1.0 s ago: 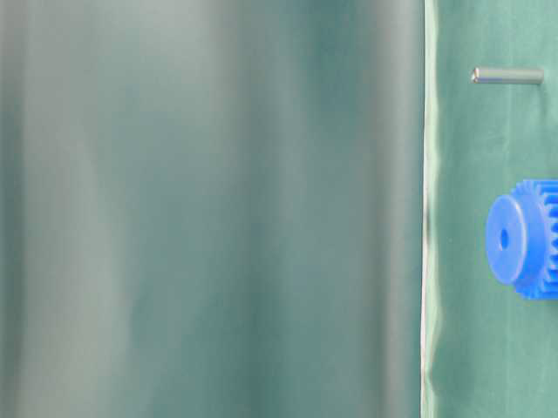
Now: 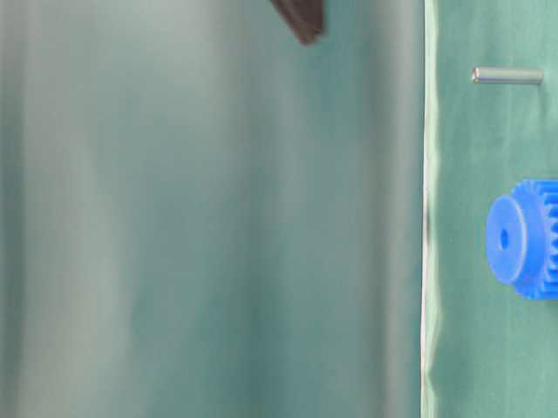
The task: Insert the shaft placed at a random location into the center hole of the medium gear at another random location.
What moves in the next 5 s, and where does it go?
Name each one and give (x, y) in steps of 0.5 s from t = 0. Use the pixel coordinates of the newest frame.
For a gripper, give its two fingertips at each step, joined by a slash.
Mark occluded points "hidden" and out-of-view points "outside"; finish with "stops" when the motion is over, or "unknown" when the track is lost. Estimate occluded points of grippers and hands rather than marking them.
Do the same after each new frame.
silver metal shaft: (507, 76) (507, 76) (507, 76) (476, 85) (445, 94) (413, 103) (429, 147) (445, 191) (462, 235) (493, 237) (521, 238)
black robot gripper: (316, 35)/(307, 42) (466, 83)/(441, 77) (498, 90)/(476, 84) (462, 99)/(446, 95) (426, 108)/(415, 105) (390, 117)/(384, 115) (404, 161)/(398, 158) (419, 206)/(413, 203) (435, 251)/(428, 248) (468, 254)/(462, 250) (496, 256)/(490, 252)

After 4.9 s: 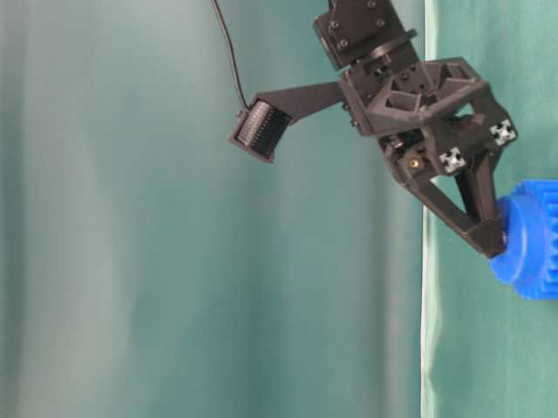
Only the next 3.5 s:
black robot gripper: (496, 255)/(490, 252) (498, 258)/(492, 253) (512, 266)/(477, 246) (379, 263)/(360, 245) (357, 197)/(344, 187) (341, 126)/(331, 125) (362, 71)/(345, 81) (368, 64)/(350, 76)

